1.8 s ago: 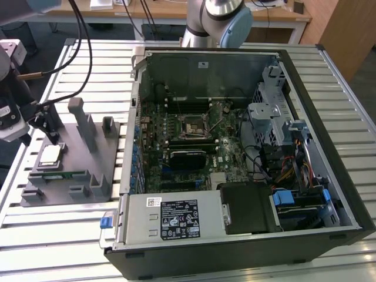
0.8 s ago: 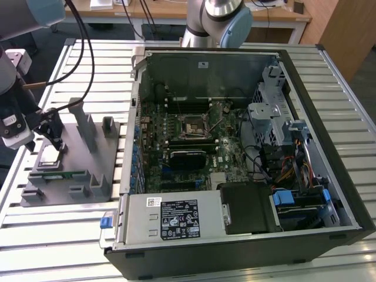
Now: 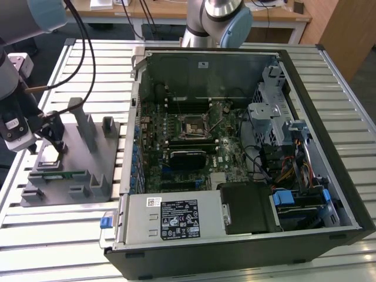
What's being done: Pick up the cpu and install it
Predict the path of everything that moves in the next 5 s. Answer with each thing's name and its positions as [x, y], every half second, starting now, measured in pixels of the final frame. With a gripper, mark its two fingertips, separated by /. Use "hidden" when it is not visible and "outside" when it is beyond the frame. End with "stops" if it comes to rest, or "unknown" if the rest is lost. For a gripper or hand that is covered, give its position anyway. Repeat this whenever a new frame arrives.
black two-finger gripper: [34, 153]/[60, 152] [34, 154]/[61, 153] [36, 156]/[62, 155] [38, 157]/[61, 155] stops

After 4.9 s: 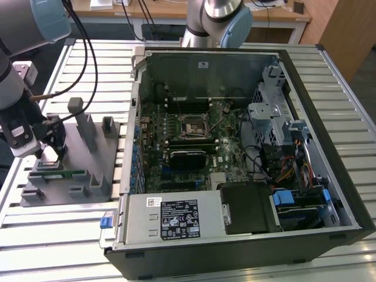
square silver CPU: [50, 155] [50, 155] [49, 154] [47, 151] [45, 149] [44, 147] [43, 145] [42, 144] [41, 142] stops
black two-finger gripper: [39, 158]/[60, 156] [39, 158]/[60, 156] [38, 156]/[59, 155] [37, 153]/[58, 152] [35, 151]/[56, 149] [34, 149]/[54, 148] [33, 147]/[53, 146] [32, 146]/[53, 145] [31, 145]/[52, 144] stops

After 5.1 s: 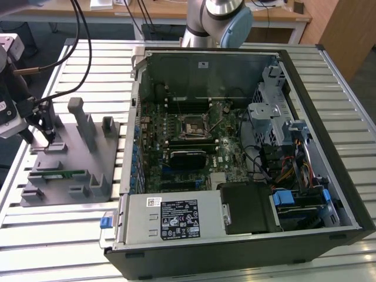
square silver CPU: [39, 140] [39, 138] [38, 137] [37, 135] [36, 134] [34, 132] [33, 131] [32, 129] [30, 126] [29, 124] [27, 121]
black two-finger gripper: [29, 142]/[51, 141] [28, 141]/[50, 139] [27, 139]/[49, 138] [26, 138]/[48, 136] [25, 136]/[47, 135] [24, 135]/[46, 134] [23, 133]/[45, 132] [21, 131]/[44, 130] [19, 129]/[42, 127] [18, 126]/[41, 125] [16, 124]/[39, 122]

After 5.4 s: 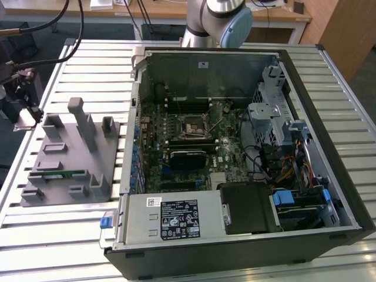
square silver CPU: [26, 119] [24, 117] [22, 115] [21, 112] [19, 109] [17, 106] [15, 103] [14, 100] [12, 98] [10, 95] [8, 91]
black two-finger gripper: [15, 122]/[38, 120] [12, 119]/[36, 118] [11, 117]/[35, 116] [9, 114]/[33, 113] [8, 112]/[32, 110] [6, 109]/[30, 108] [4, 106]/[29, 105] [2, 103]/[27, 102] [0, 100]/[26, 99] [0, 97]/[24, 96] [0, 93]/[22, 92]

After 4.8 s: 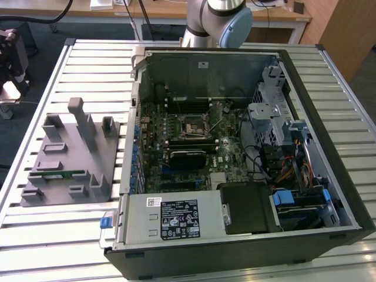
square silver CPU: [9, 92] [7, 89] [5, 85] [4, 81] [2, 78] [1, 75] [0, 72] [0, 71] [1, 71] [3, 71] [5, 70]
black two-finger gripper: [0, 95]/[22, 93] [0, 91]/[20, 90] [0, 87]/[19, 86] [0, 84]/[17, 83] [0, 80]/[15, 80] [0, 77]/[13, 76] [0, 74]/[11, 74] [0, 73]/[10, 73] [0, 73]/[11, 73] [0, 73]/[15, 72] [0, 73]/[19, 72]

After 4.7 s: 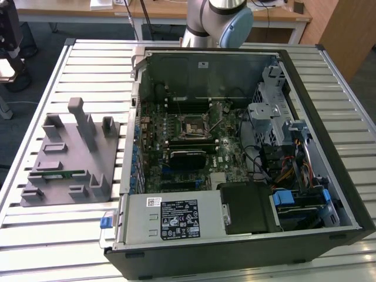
square silver CPU: [4, 70] [6, 70] [8, 70] [11, 70] [16, 70] [21, 70] [27, 70] [32, 70] [36, 70] [40, 70] [44, 70]
black two-finger gripper: [0, 73]/[17, 72] [0, 73]/[20, 72] [0, 73]/[22, 72] [1, 73]/[25, 72] [6, 73]/[30, 72] [10, 73]/[35, 72] [15, 72]/[41, 72] [19, 72]/[46, 72] [24, 72]/[50, 72] [28, 72]/[54, 72] [32, 72]/[59, 72]

